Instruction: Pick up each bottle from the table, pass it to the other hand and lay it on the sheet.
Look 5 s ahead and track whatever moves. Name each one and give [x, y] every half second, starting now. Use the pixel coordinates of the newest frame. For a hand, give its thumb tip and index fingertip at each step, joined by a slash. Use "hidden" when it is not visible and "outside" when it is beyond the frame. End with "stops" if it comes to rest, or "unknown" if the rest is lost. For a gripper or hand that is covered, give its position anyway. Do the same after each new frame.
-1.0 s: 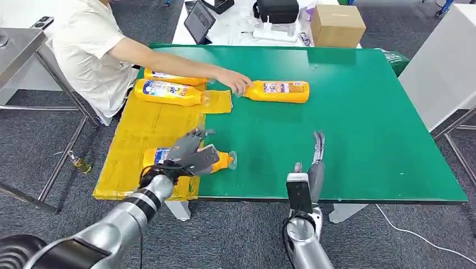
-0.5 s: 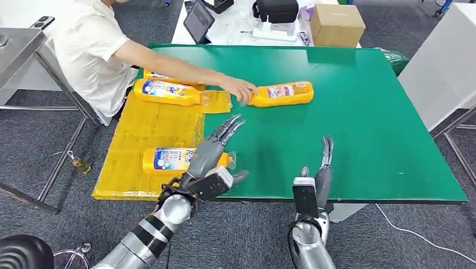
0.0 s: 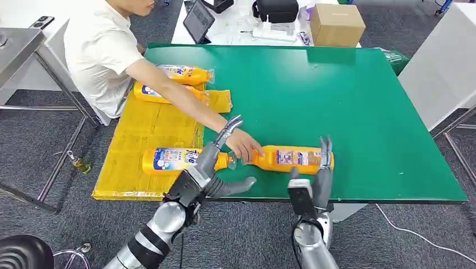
orange juice bottle: [289, 159] [288, 160] [287, 161] [287, 160] [287, 158] [287, 156] [287, 155] [285, 144] [268, 146] [235, 159] [227, 161]
orange juice bottle: [188, 161] [180, 143] [172, 126] [168, 119] stops
left robot hand: [255, 179]/[242, 120] [256, 180]/[240, 122] [256, 181]/[237, 125] [259, 183]/[240, 126] [264, 186]/[248, 126] [269, 189]/[255, 126] [270, 186]/[254, 123] [261, 186]/[238, 137] [257, 192]/[237, 148] [249, 179]/[219, 150] [244, 172]/[210, 149]
right robot hand: [295, 169]/[323, 137] [300, 174]/[317, 141] [306, 180]/[310, 144] [306, 179]/[306, 145] [303, 175]/[303, 144] [299, 170]/[300, 144] [300, 167]/[303, 144] [293, 169]/[298, 141] [272, 173]/[281, 145] [244, 190]/[249, 157] [235, 193]/[241, 159]
human hand (person's right) on the left: [249, 152]/[263, 154] [227, 138]/[239, 142] [204, 124]/[216, 131] [188, 104]/[199, 110] [177, 78]/[188, 83] [165, 53]/[177, 56] [164, 53]/[176, 56] [163, 44]/[173, 46] [160, 41]/[170, 44] stops

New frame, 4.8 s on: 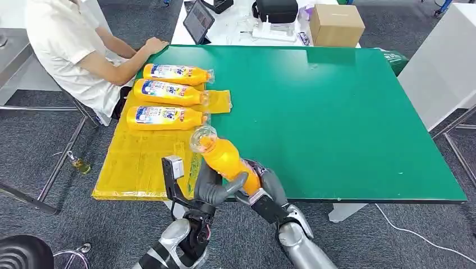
orange juice bottle: [228, 162] [225, 158] [227, 157] [222, 157] [212, 154] [201, 155] [188, 160] [181, 162] stops
left robot hand: [246, 174]/[211, 149] [241, 169]/[207, 149] [243, 167]/[207, 147] [237, 166]/[201, 143] [225, 168]/[200, 137] [213, 171]/[203, 138] [202, 172]/[204, 145] [196, 174]/[198, 148] [195, 173]/[199, 144] [208, 179]/[212, 145] [223, 188]/[227, 147]
right robot hand: [237, 195]/[242, 161] [231, 191]/[239, 157] [228, 195]/[242, 149] [247, 193]/[261, 149] [278, 189]/[295, 149] [302, 185]/[324, 149] [324, 182]/[349, 153] [310, 184]/[332, 155] [305, 184]/[325, 155] [305, 186]/[325, 158] [306, 189]/[326, 160]

